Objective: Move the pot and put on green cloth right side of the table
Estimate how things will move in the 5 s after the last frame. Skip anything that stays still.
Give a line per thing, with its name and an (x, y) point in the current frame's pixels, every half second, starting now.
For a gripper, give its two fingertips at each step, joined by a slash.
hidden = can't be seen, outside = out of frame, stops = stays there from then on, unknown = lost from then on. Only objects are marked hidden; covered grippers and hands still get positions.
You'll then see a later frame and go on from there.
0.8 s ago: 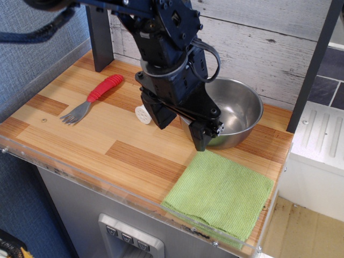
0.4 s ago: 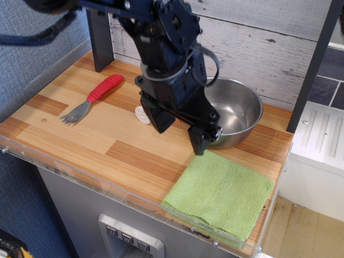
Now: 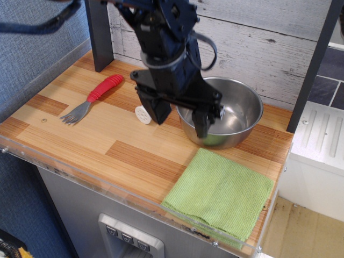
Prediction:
steel pot: (219, 112) (219, 112) (219, 112) (219, 112) (220, 112) (227, 112) (229, 106) (227, 111) (228, 126) (226, 152) (214, 168)
black robot gripper: (160, 124)/(202, 138) (162, 116)/(207, 115) (168, 127)/(209, 119) (174, 138)/(211, 122) (183, 142)/(209, 127) (190, 138)/(204, 129) (188, 133)/(199, 124) (182, 135)/(192, 129) (177, 148)/(187, 144) (171, 168)/(182, 167) (157, 186)/(176, 185)

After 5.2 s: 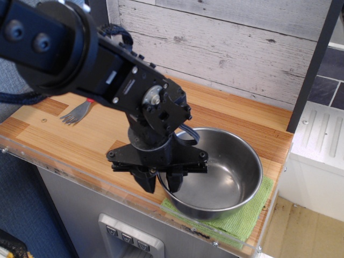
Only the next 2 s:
black robot gripper: (152, 193)/(173, 192) (134, 185)/(177, 185) (99, 159)/(148, 163) (94, 139)/(141, 142) (95, 134)/(141, 137)

